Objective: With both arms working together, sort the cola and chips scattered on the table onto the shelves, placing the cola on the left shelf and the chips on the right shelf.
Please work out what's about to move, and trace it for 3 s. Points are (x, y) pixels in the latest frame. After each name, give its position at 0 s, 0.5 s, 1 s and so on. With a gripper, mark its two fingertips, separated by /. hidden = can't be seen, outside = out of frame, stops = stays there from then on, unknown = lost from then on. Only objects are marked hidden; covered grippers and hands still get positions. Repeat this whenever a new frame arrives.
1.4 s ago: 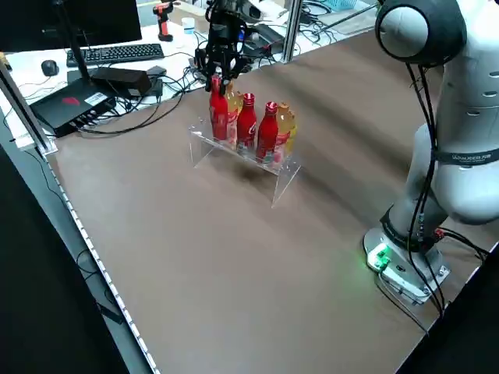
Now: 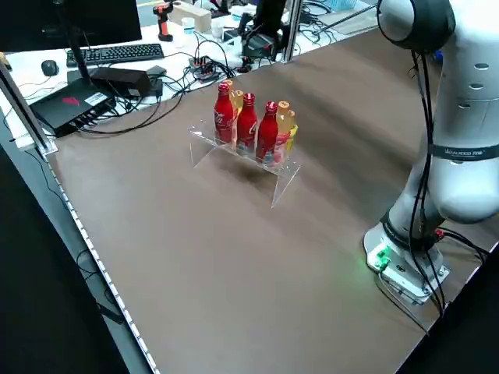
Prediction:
robot's left gripper: (273, 58)/(247, 52) (301, 44)/(281, 40) (302, 35)/(282, 31) (311, 5)/(290, 9) (323, 6)/(298, 9) (322, 9)/(298, 12) (321, 12)/(297, 15)

